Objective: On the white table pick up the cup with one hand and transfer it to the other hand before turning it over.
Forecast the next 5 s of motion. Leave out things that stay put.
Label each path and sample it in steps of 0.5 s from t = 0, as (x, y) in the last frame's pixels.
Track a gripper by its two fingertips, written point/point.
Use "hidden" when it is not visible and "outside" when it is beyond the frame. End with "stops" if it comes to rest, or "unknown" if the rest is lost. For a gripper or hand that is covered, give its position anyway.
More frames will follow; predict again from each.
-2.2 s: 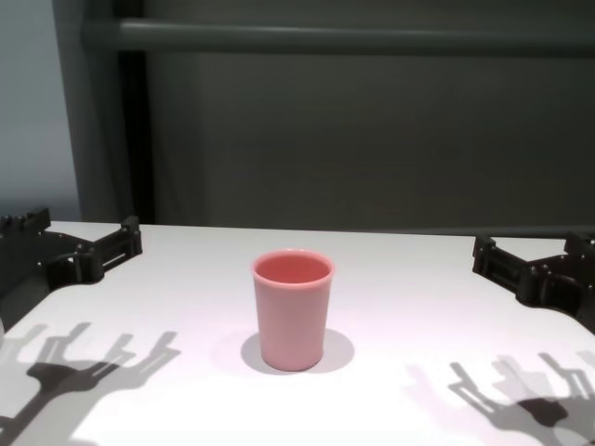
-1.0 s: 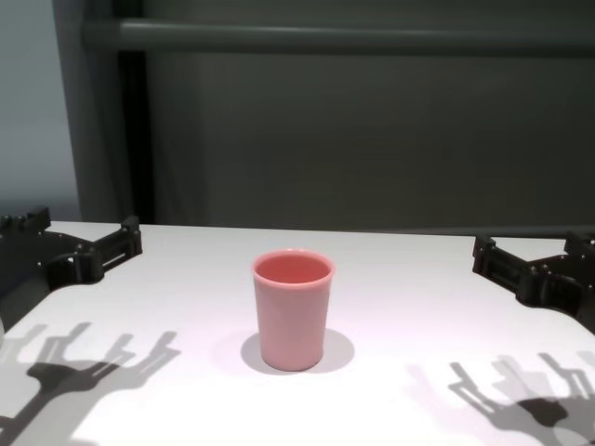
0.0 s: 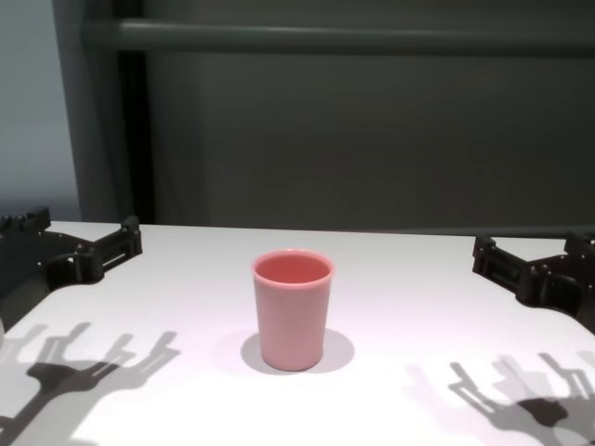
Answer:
robot's left gripper: (50, 228)/(133, 240) (50, 228)/(133, 240) (53, 228)/(135, 241) (62, 208)/(143, 233) (78, 156)/(150, 207) (109, 111)/(162, 185) (162, 103)/(188, 193) (202, 121)/(196, 215) (233, 158)/(200, 248) (270, 193)/(218, 276) (302, 225)/(239, 299)

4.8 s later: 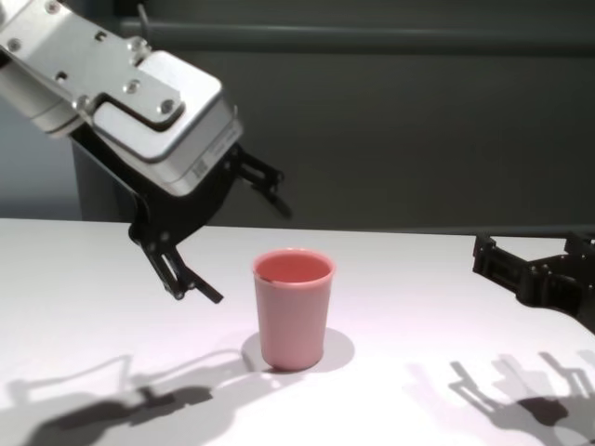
robot's left gripper: (292, 214)/(232, 291) (312, 238)/(245, 307) (310, 256)/(240, 317) (307, 269)/(237, 328) (304, 279)/(236, 336) (305, 287)/(238, 343) (309, 291)/(243, 348) (308, 292)/(242, 349) (307, 292)/(242, 348) (302, 297)/(247, 345) (291, 307)/(259, 335)

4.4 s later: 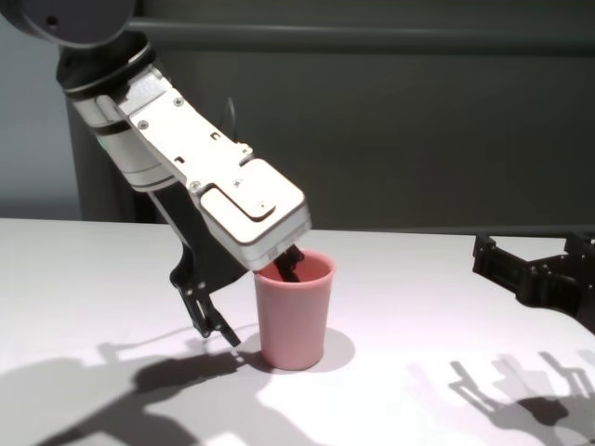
pink plastic cup: (293, 309) (292, 303) (291, 297) (291, 293) (293, 275) (293, 226) (297, 170) (320, 118) (345, 68) (361, 45) (366, 38)
robot's left gripper: (303, 296)/(246, 346) (293, 305)/(257, 337) (281, 312)/(267, 325) (276, 315)/(271, 319) (283, 309)/(279, 314) (289, 265)/(286, 270) (297, 213)/(296, 219) (326, 161)/(328, 166) (353, 110)/(355, 114) (373, 82)/(375, 85) (378, 73)/(380, 77)

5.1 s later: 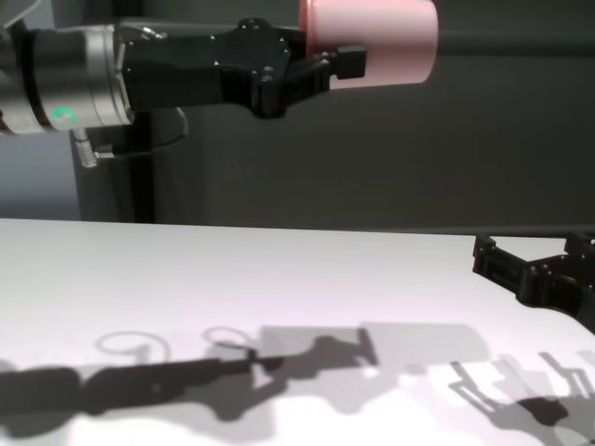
robot's right gripper: (472, 218)/(555, 225) (472, 218)/(555, 225) (472, 218)/(555, 225) (472, 218)/(555, 225) (475, 215)/(557, 225) (501, 194)/(578, 219) (548, 172)/outside (583, 160)/outside (580, 139)/outside (575, 108)/(572, 193) (574, 64)/(545, 156)

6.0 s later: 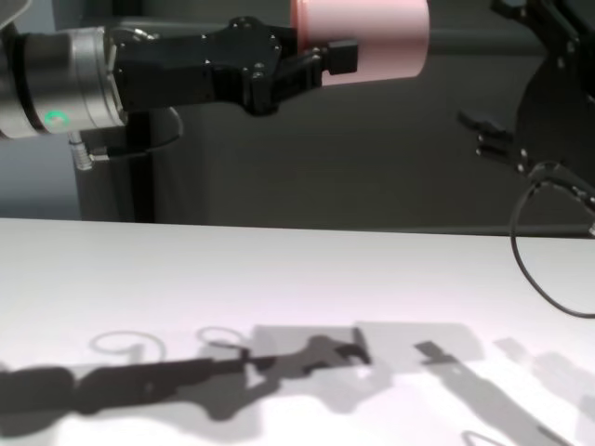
robot's right gripper: outside/(472, 85) outside/(440, 68) outside/(410, 49) outside/(390, 38) outside/(381, 41) outside/(376, 45) outside/(374, 49) outside/(375, 47) outside/(377, 38) stops

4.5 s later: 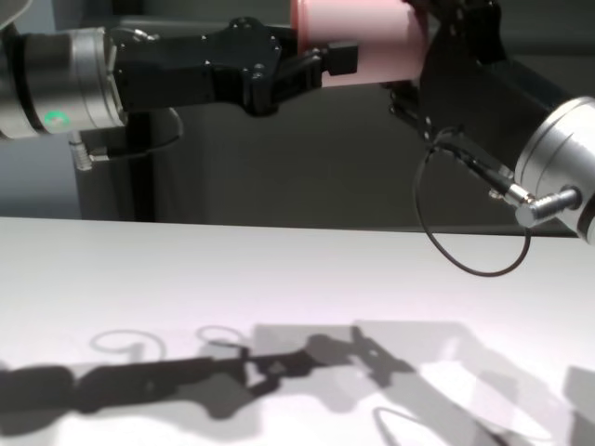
robot's left gripper: (372, 67)/(374, 70) (374, 64)/(381, 73) (373, 56)/(391, 80) (368, 50)/(395, 88) (365, 49)/(395, 91) (346, 58)/(375, 102) (282, 77)/(311, 118) (187, 113)/(227, 149) (142, 171)/(190, 207) (131, 216)/(183, 249) (124, 230)/(176, 261)

